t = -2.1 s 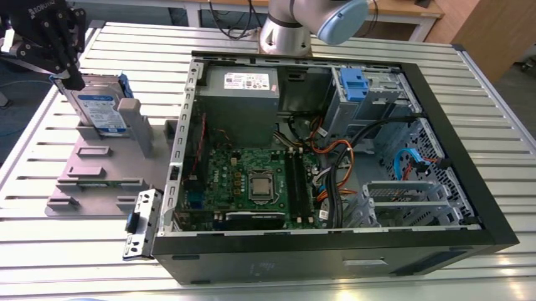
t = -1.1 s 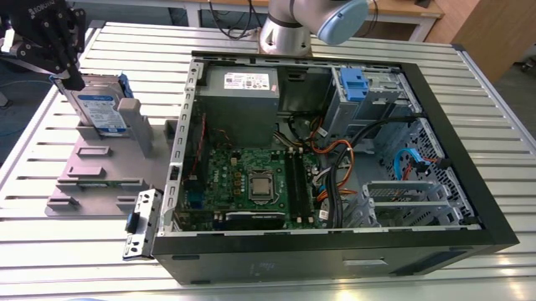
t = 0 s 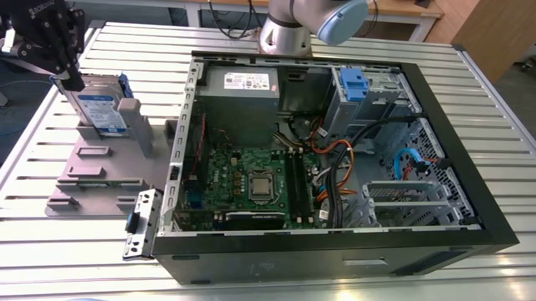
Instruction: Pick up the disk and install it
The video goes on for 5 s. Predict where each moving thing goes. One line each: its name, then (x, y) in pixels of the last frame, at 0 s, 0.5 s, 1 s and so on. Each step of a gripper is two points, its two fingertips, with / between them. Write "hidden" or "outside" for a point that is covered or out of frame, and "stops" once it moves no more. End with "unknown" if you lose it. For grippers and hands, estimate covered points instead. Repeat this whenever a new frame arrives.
gripper: (78, 89)/(77, 90) (77, 90)/(77, 90) (77, 90)/(77, 90) (77, 90)/(77, 90) (77, 90)/(77, 91) (77, 90)/(77, 91) (77, 90)/(77, 91) (81, 85)/(81, 86) (84, 80)/(83, 80) stops

